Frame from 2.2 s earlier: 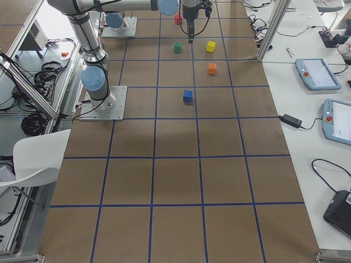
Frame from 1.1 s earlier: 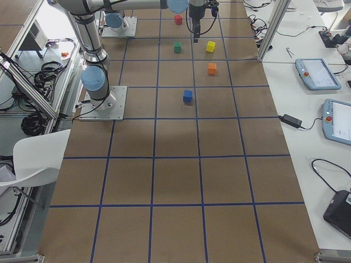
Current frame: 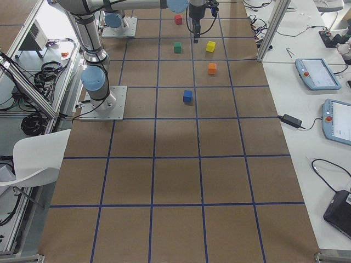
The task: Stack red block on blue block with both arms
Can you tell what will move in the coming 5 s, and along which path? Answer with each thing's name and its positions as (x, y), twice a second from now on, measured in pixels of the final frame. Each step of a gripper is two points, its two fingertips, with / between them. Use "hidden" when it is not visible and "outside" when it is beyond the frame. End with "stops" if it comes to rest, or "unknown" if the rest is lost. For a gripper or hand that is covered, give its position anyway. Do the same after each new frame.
red block: (178, 20) (178, 20) (178, 20) (179, 19) (181, 17) (183, 15) (192, 23) (197, 34) (191, 51) (189, 58) (188, 61)
robot's left gripper: outside outside/(184, 3) (177, 7)/(179, 13) (175, 14)/(176, 20) (175, 16)/(176, 22) (180, 14)/(180, 18) (192, 14)/(192, 18) (194, 34)/(195, 38) (187, 52)/(188, 56) (185, 58)/(186, 63) (187, 55)/(188, 62)

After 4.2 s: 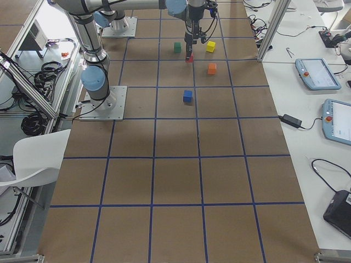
red block: (189, 57) (188, 59) (187, 61) (186, 63) (186, 63) (186, 63) (186, 63) (186, 63) (187, 63) (188, 63) (191, 68)
robot's left gripper: (186, 55)/(187, 60) (186, 59)/(186, 63) (190, 49)/(191, 57) (192, 28)/(194, 35) (190, 5)/(192, 11) outside outside outside stops
robot's right gripper: (193, 34)/(195, 44) (193, 34)/(195, 44) (193, 34)/(194, 44) (189, 35)/(189, 45) (184, 41)/(183, 50) (185, 49)/(183, 58) (186, 53)/(185, 62) (187, 55)/(186, 64) (187, 56)/(186, 65) (186, 61)/(186, 66) (191, 57)/(191, 62)

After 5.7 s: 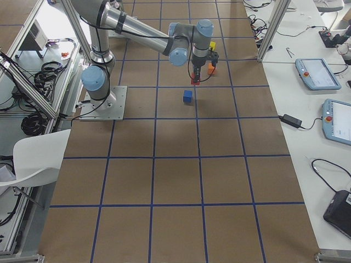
red block: (195, 79) (193, 83) (191, 87) (189, 90) stops
robot's right gripper: (195, 76)/(195, 82) (192, 85)/(192, 92) (190, 87)/(190, 93) stops

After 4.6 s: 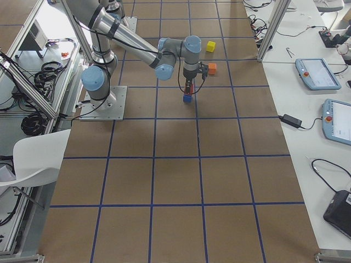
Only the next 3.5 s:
robot's right gripper: (189, 86)/(188, 93) (189, 87)/(188, 93) (189, 87)/(188, 94) (189, 87)/(187, 94) (194, 82)/(191, 93) (202, 58)/(201, 69) (195, 32)/(195, 43) (195, 31)/(194, 42)

